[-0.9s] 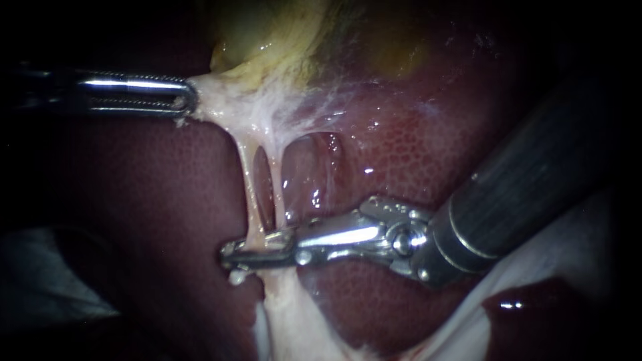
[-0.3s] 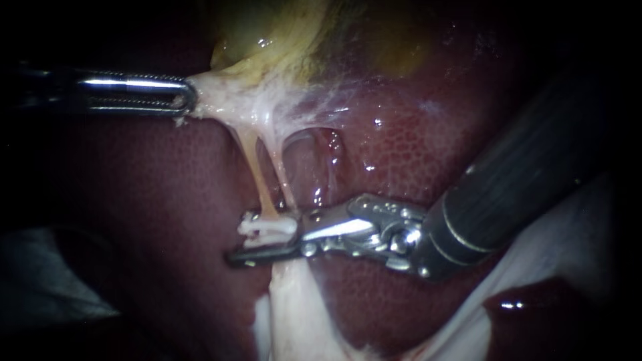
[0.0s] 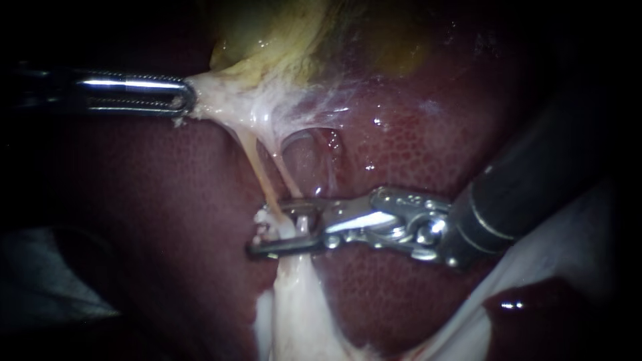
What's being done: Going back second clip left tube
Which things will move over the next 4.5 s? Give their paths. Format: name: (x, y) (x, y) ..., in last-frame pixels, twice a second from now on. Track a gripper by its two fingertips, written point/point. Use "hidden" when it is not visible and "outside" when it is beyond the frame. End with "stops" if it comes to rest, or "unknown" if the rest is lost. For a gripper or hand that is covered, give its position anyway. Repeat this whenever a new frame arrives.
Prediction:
white surgical clip: (275, 222) (323, 215) (318, 221) (267, 234) (263, 231) (268, 229) (266, 228) (265, 228) (267, 230) (281, 242)
white surgical clip: (273, 236) (315, 226) (309, 233) (262, 245) (261, 245) (267, 243) (265, 242) (264, 241) (266, 243) (278, 256)
gallbladder with duct and artery: (299, 77) (303, 81) (302, 80) (297, 78) (297, 77) (298, 77) (299, 78) (299, 78) (302, 80) (311, 85)
left gripper: (194, 90)/(192, 103) (199, 97)/(197, 111) (197, 94)/(195, 108) (194, 91)/(192, 105) (195, 90)/(193, 104) (196, 90)/(194, 104) (197, 91)/(195, 105) (198, 92)/(196, 106) (206, 96)/(203, 109) (230, 109)/(227, 122)
right gripper: (265, 208)/(249, 253) (311, 194)/(303, 249) (302, 200)/(298, 257) (261, 215)/(253, 268) (237, 220)/(225, 273) (244, 219)/(234, 271) (292, 203)/(285, 258) (341, 186)/(337, 246) (382, 174)/(380, 236) (391, 175)/(389, 239)

